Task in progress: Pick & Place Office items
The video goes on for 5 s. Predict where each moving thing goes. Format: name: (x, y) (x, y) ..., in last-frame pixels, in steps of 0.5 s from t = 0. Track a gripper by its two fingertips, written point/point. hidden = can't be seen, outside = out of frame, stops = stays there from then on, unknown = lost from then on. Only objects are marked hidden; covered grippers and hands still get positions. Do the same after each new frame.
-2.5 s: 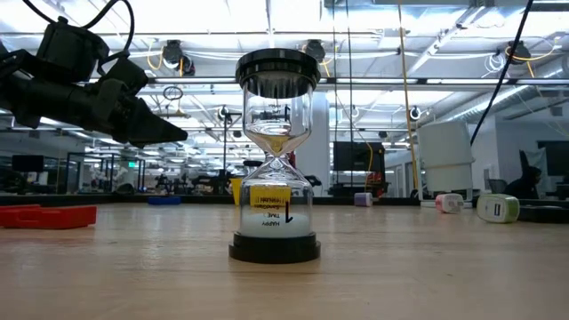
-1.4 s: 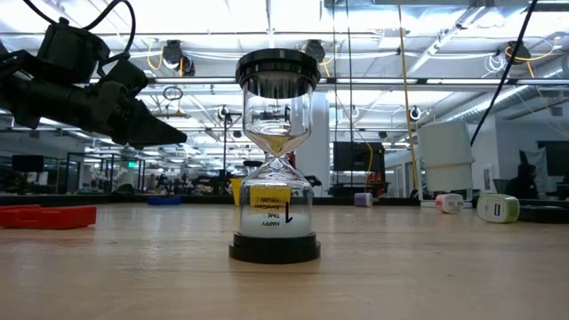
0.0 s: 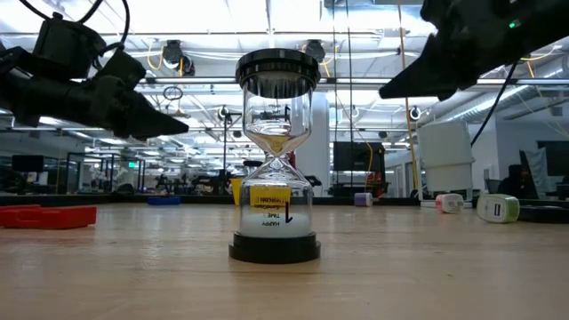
pink and white USB charger: (449, 204) (449, 204) (449, 204) (449, 204) (450, 204) (444, 200) (429, 192) (376, 153) (357, 165) (333, 155) (321, 148)
robot's left gripper: (189, 128)/(188, 128) (187, 133)/(187, 132) (187, 134)/(186, 134) (187, 135)/(186, 134) (187, 134)/(186, 134) (187, 134)/(186, 134) (181, 149)/(180, 148) (217, 115)/(216, 111) (270, 137)/(271, 117) (292, 151)/(293, 124) (311, 150)/(316, 123)
robot's right gripper: (382, 92)/(382, 93) (408, 131)/(410, 132) (443, 160)/(460, 160) (444, 186)/(469, 187) (443, 195)/(460, 197) (444, 198)/(457, 198) (431, 193)/(440, 191) (375, 151)/(380, 150) (358, 172)/(361, 166) (330, 167)/(331, 158) (325, 158)/(327, 149)

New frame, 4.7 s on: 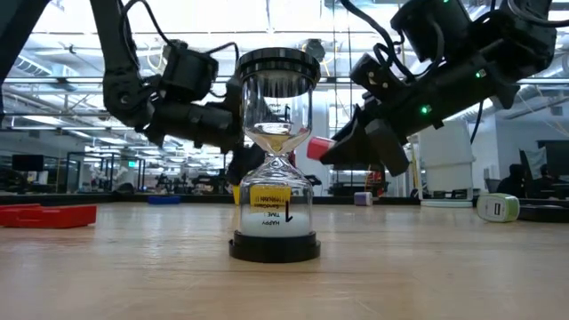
pink and white USB charger: (324, 150) (320, 148) (318, 143) (310, 125) (308, 124) (238, 113) (168, 102) hidden hidden hidden hidden
robot's left gripper: (292, 158)/(296, 133) (312, 158)/(319, 133) (315, 150)/(321, 125) (322, 132)/(322, 104) (322, 127)/(322, 110) (314, 132)/(314, 119) (240, 118)/(236, 108) outside outside outside outside
robot's right gripper: (326, 161)/(328, 152) (323, 154)/(325, 146) (322, 151)/(324, 144) (317, 135)/(319, 127) (316, 133)/(318, 125) (326, 122)/(336, 104) (354, 116)/(361, 105) (356, 109)/(358, 107) stops

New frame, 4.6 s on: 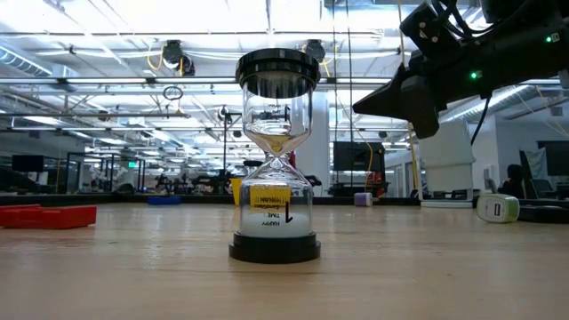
robot's left gripper: outside outside outside outside (57, 84)/(54, 83) (165, 74)/(163, 74) (205, 94)/(205, 94) (219, 95)/(218, 94) (226, 100)/(226, 100) (210, 115)/(210, 115) (209, 118)/(209, 118)
robot's right gripper: (357, 109)/(357, 109) (357, 109)/(357, 109) (357, 110)/(357, 110) (357, 110)/(357, 110) (357, 110)/(357, 110) (357, 110)/(357, 110) (357, 109)/(357, 109) (357, 110)/(357, 110) (357, 109)/(357, 109) (363, 81)/(364, 81) (413, 107)/(414, 107)

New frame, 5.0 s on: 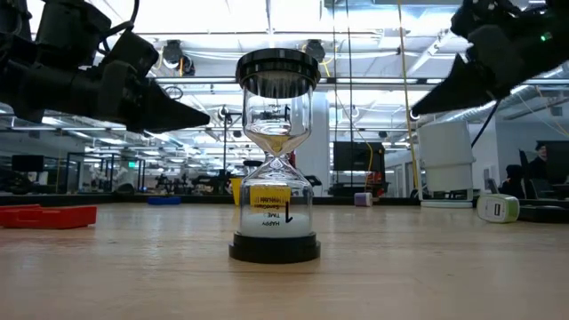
coiled black cable: (543, 213) (543, 213) (543, 213) (543, 213) (543, 213) (545, 212) (556, 204) (544, 61) hidden hidden hidden
robot's right gripper: (413, 107)/(414, 107) (458, 132)/(458, 132) (530, 154)/(535, 154) (533, 188)/(555, 188) (535, 206)/(558, 205) (548, 209)/(563, 207) outside outside outside outside outside

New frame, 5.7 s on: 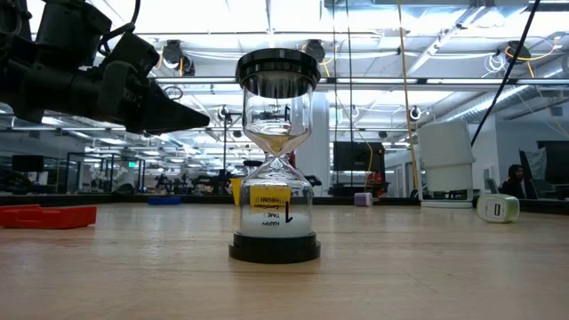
robot's left gripper: (209, 120)/(209, 119) (209, 120)/(209, 119) (209, 120)/(209, 120) (208, 123)/(208, 123) (223, 132)/(223, 132) (222, 135)/(222, 135) stops
robot's right gripper: outside outside (542, 104)/(541, 104) (393, 128)/(393, 128) (383, 135)/(384, 135) (399, 148)/(399, 148) (469, 174)/(460, 169) (508, 187)/(482, 179) (504, 171)/(477, 167) (521, 199)/(488, 190) (519, 207)/(497, 202)

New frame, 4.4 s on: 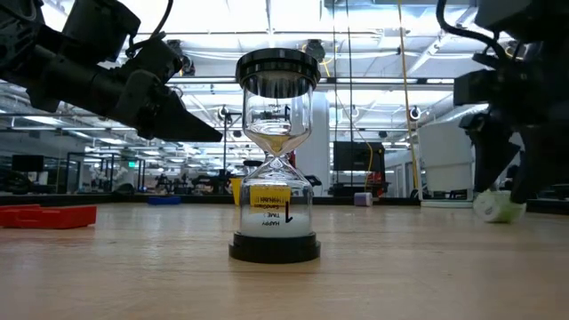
green and white USB charger: (500, 207) (498, 208) (493, 206) (434, 181) (376, 157) (327, 136) (317, 134) (307, 131) hidden hidden (180, 98)
robot's left gripper: (222, 137)/(221, 136) (222, 137)/(221, 137) (219, 143)/(219, 142) (246, 140)/(246, 136) (300, 141)/(306, 110) (306, 144)/(318, 110) (306, 148)/(320, 116) (314, 139)/(324, 118) (311, 144)/(320, 130) (287, 132)/(293, 122) (171, 109)/(167, 97)
robot's right gripper: (521, 193)/(487, 185) (521, 207)/(495, 201) (511, 204)/(497, 201) (404, 160)/(401, 156) (348, 154)/(348, 146) (328, 146)/(329, 138) (318, 138)/(321, 130) (315, 133)/(317, 126) (313, 129)/(318, 117) (340, 95)/(349, 81) (367, 121)/(368, 119)

